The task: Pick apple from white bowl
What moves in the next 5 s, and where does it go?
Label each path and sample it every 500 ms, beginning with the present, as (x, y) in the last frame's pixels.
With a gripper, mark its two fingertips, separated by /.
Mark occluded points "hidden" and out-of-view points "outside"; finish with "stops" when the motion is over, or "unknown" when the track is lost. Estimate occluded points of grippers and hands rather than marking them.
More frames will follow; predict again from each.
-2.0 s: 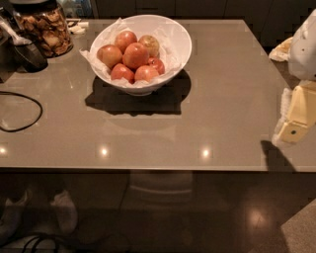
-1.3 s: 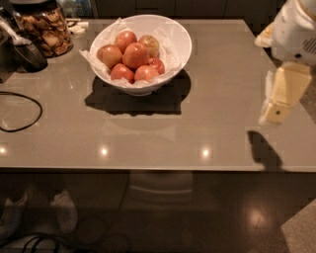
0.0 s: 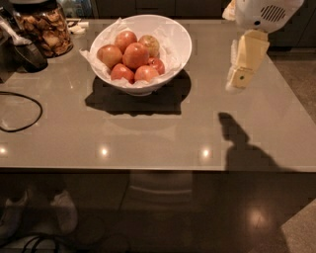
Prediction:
robot gripper: (233, 91)/(233, 65) (210, 72)/(210, 48) (193, 63)/(193, 40) (179, 59)/(178, 37) (165, 54)/(163, 34) (163, 53)/(162, 32) (153, 53)/(152, 33) (147, 51)/(146, 31) (142, 51)/(141, 31) (140, 55)/(139, 34) (137, 58)/(136, 38)

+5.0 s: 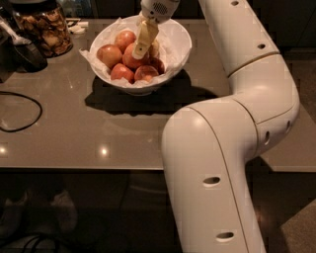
robot gripper: (137, 58)/(136, 38) (137, 60)/(137, 40) (137, 61)/(137, 42) (137, 63)/(136, 43) (136, 65)/(136, 45) (135, 66)/(135, 46) (134, 67)/(134, 47) (134, 69)/(135, 49) (133, 70)/(134, 50) stops

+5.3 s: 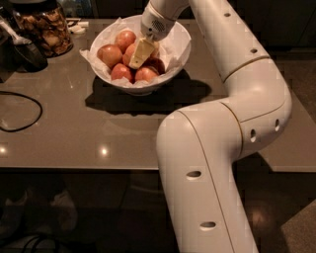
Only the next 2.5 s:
large red apple: (136, 55) (140, 40) (141, 32) (141, 28) (138, 33) (139, 43)
robot gripper: (133, 68)/(134, 52) (137, 54)/(138, 36) (138, 47)/(139, 27) (137, 44)/(138, 23) (135, 50)/(136, 27) (133, 62)/(135, 36)

